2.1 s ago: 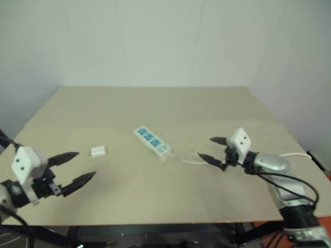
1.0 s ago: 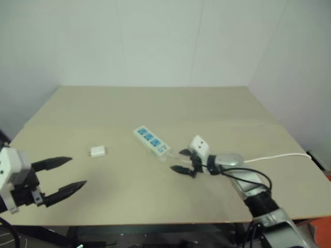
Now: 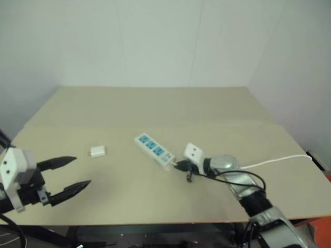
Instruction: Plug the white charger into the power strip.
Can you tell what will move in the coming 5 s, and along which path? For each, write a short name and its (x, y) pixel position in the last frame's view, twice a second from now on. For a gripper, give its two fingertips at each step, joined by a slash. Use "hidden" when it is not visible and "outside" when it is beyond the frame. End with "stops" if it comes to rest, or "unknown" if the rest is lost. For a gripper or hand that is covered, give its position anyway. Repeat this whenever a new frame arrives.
white power strip with blue sockets: (154, 150) (155, 152) (155, 152) (152, 152) (148, 154) (143, 163) (135, 174) (134, 175) (136, 172) stops
white charger: (97, 151) (96, 152) (95, 152) (94, 153) (91, 154) (89, 154) (89, 154) (87, 154) (89, 154) hidden hidden
left gripper: (77, 158)/(92, 180) (79, 156)/(93, 179) (80, 154)/(94, 177) (81, 153)/(95, 176) (81, 152)/(95, 175) (81, 148)/(93, 172) (70, 137)/(77, 158) (75, 137)/(76, 156) (87, 146)/(85, 164) (92, 145)/(90, 159) (93, 144)/(92, 152)
right gripper: (176, 163)/(173, 167) (175, 160)/(169, 166) (171, 154)/(160, 163) (166, 150)/(153, 161) (163, 152)/(151, 165) (160, 159)/(151, 175) (153, 165)/(148, 185) stops

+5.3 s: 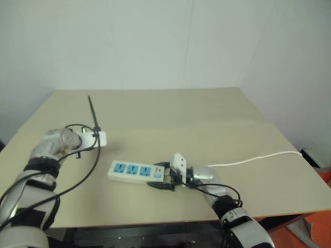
white power strip with blue sockets: (137, 173) (134, 171) (134, 171) (134, 172) (133, 172) (133, 172) (132, 172) (132, 172) (132, 172) (132, 177) (131, 178)
white charger: hidden (98, 134) (88, 158) (86, 167) (85, 168) (86, 168) (85, 168) (86, 168) (88, 167) (101, 147) (136, 130)
left gripper: (94, 144)/(93, 148) (97, 132)/(96, 138) (87, 152)/(85, 160) (84, 161)/(82, 169) (84, 159)/(81, 175) (87, 151)/(83, 173) (93, 154)/(88, 175) (92, 159)/(87, 180) (95, 162)/(91, 176) (107, 144)/(105, 152) (141, 125)/(143, 134)

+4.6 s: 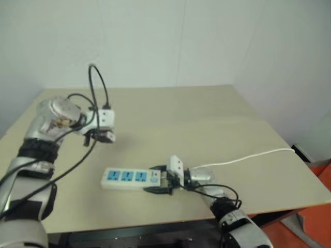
white charger: (107, 137) (143, 129) (142, 137) (140, 157) (138, 166) (141, 173) (142, 174) (143, 175) (142, 177) (140, 179) (145, 179)
left gripper: (112, 134)/(112, 142) (148, 122)/(151, 132) (147, 130)/(150, 140) (145, 149)/(148, 159) (143, 158)/(146, 167) (146, 164)/(148, 174) (147, 166)/(149, 175) (148, 167)/(150, 177) (147, 169)/(149, 179) (144, 171)/(147, 181) (140, 171)/(141, 191)

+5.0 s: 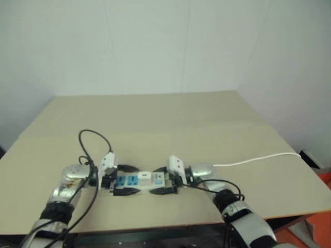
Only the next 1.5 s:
left gripper: (140, 171)/(141, 191) (132, 158)/(132, 178) (121, 158)/(121, 179) (104, 163)/(106, 184)
right gripper: (153, 172)/(149, 192) (153, 172)/(149, 195) (175, 163)/(174, 183) (199, 158)/(197, 178)

